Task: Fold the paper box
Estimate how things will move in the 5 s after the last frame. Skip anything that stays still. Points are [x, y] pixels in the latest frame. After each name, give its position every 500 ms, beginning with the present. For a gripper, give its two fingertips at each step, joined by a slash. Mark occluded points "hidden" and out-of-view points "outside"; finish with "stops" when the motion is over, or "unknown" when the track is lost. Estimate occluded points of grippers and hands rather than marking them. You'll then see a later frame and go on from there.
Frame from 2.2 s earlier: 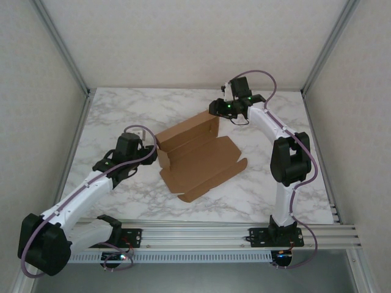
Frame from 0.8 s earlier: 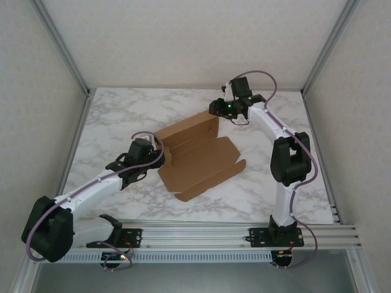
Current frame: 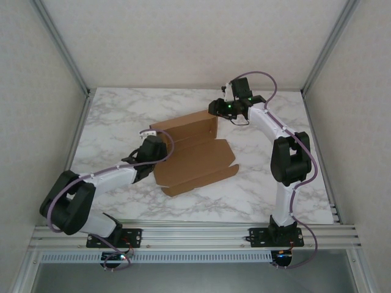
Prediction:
brown cardboard box: [191, 153] [186, 148] [180, 148] [178, 150] stops
robot's left gripper: [150, 147]/[161, 146] [153, 138]/[154, 138] [149, 136]/[149, 136] [148, 136]/[149, 136] [151, 137]/[151, 137] [151, 136]/[151, 136] [151, 138]/[151, 138] [142, 138]/[154, 133] [125, 131]/[135, 126] [135, 124]/[144, 119] [129, 121]/[137, 119]
robot's right gripper: [209, 111]/[216, 113] [208, 112]/[215, 115] [204, 115]/[210, 118] [201, 117]/[210, 122] [202, 120]/[214, 126] [203, 120]/[213, 126] [204, 120]/[212, 125] [203, 119]/[212, 124] stops

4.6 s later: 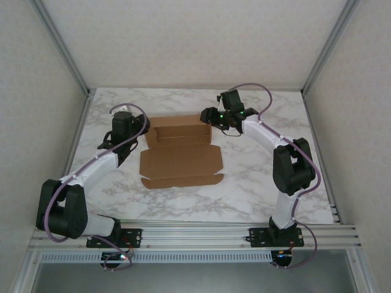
brown cardboard box: [180, 151] [180, 152] [180, 153] [180, 153] [179, 153] [179, 153] [178, 152] [176, 152] [177, 153] [182, 157] [187, 161]
robot's left gripper: [135, 122]/[143, 118] [126, 126]/[135, 123] [112, 128]/[130, 122] [135, 142]/[152, 141] [131, 139]/[145, 136] [139, 133]/[150, 130] [144, 130]/[147, 129] [141, 131]/[143, 130] [142, 130]/[144, 129] [147, 132]/[149, 132] [158, 132]/[160, 133]
robot's right gripper: [202, 119]/[211, 123] [201, 119]/[210, 122] [200, 119]/[209, 122] [200, 119]/[209, 122] [200, 119]/[209, 122] [200, 120]/[208, 123] [199, 120]/[208, 123] [197, 120]/[205, 123] [197, 119]/[205, 123] [203, 124]/[215, 128] [209, 120]/[221, 123]

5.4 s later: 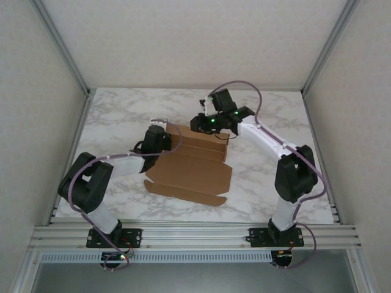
robot's left gripper: [163, 132]/[165, 133] [160, 134]/[168, 135] [156, 136]/[165, 136] [163, 135]/[164, 135] [165, 135]/[166, 135] [169, 136]/[170, 136] [168, 136]/[169, 136] [161, 132]/[171, 134] [157, 129]/[169, 130] [151, 121]/[164, 120] [117, 124]/[134, 118]
robot's right gripper: [191, 128]/[194, 129] [187, 130]/[190, 131] [187, 130]/[191, 130] [185, 129]/[189, 130] [194, 105]/[203, 108] [183, 130]/[189, 133] [180, 132]/[185, 134] [185, 126]/[194, 129] [195, 112]/[202, 113] [198, 131]/[199, 131] [203, 134]/[203, 134]

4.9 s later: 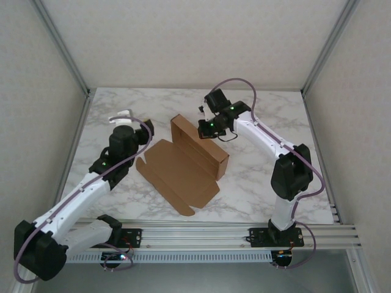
brown cardboard box: [185, 165] [195, 157] [196, 155] [194, 155] [200, 152] [184, 146] [178, 143] [177, 143] [183, 129] [185, 132] [185, 132]
robot's left gripper: [128, 124]/[145, 120] [98, 127]/[115, 117] [99, 127]/[116, 117] [101, 127]/[118, 117] [96, 130]/[113, 118] [97, 129]/[114, 118] [99, 129]/[116, 117] [100, 128]/[117, 117] [101, 128]/[118, 117] [109, 119]/[128, 112] [110, 109]/[132, 108]
robot's right gripper: [202, 136]/[202, 136] [223, 136]/[223, 136] [210, 143]/[218, 143] [201, 140]/[211, 138] [214, 140]/[217, 141] [205, 148]/[213, 158] [199, 127]/[215, 125] [208, 140]/[212, 139] [216, 140]/[217, 140] [214, 133]/[230, 133] [211, 116]/[229, 110]

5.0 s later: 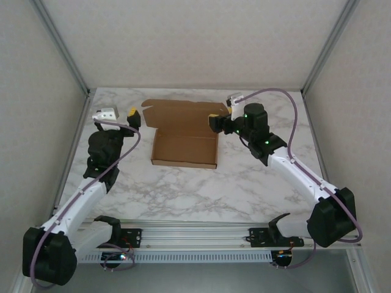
brown cardboard box: [185, 132] [185, 132] [185, 132] [185, 132] [185, 131] [185, 127] [187, 123] [186, 120] [185, 132] [185, 142] [186, 150]
robot's left gripper: [110, 109]/[132, 108] [124, 117]/[139, 121] [137, 113]/[147, 119] [147, 114]/[153, 120] [151, 117]/[152, 118] [150, 117]/[151, 117] [157, 116]/[157, 116] [158, 110]/[159, 110] [155, 122]/[157, 122] [154, 133]/[154, 133] [154, 143]/[154, 143]
robot's right gripper: [212, 116]/[229, 110] [227, 122]/[241, 114] [220, 122]/[230, 112] [221, 123]/[226, 117] [221, 120]/[222, 119] [217, 116]/[218, 115] [214, 107]/[217, 107] [214, 108]/[217, 108] [214, 122]/[217, 122] [215, 130]/[217, 129] [215, 134]/[217, 134]

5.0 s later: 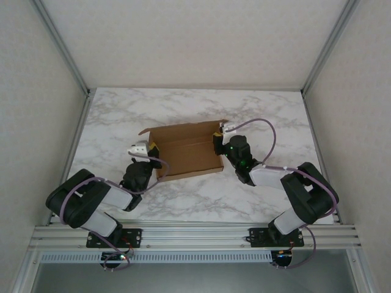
brown cardboard box: [186, 150] [187, 154] [189, 154] [189, 154] [190, 153] [191, 153] [193, 153] [195, 154] [199, 154] stops
robot's left gripper: [154, 143]/[154, 143] [154, 149]/[155, 149] [156, 150]/[156, 150] [157, 148]/[157, 148] [159, 148]/[159, 148] [160, 147]/[160, 148] [160, 147]/[160, 147] [164, 145]/[165, 145] [166, 145]/[168, 145] [160, 144]/[172, 146] [154, 145]/[166, 145]
robot's right gripper: [215, 134]/[217, 134] [216, 139]/[217, 138] [217, 142]/[219, 141] [216, 138]/[218, 137] [211, 143]/[222, 140] [212, 150]/[227, 146] [250, 142]/[253, 143] [227, 103]/[228, 103] [209, 127]/[210, 127] [212, 135]/[213, 135] [213, 134]/[214, 134]

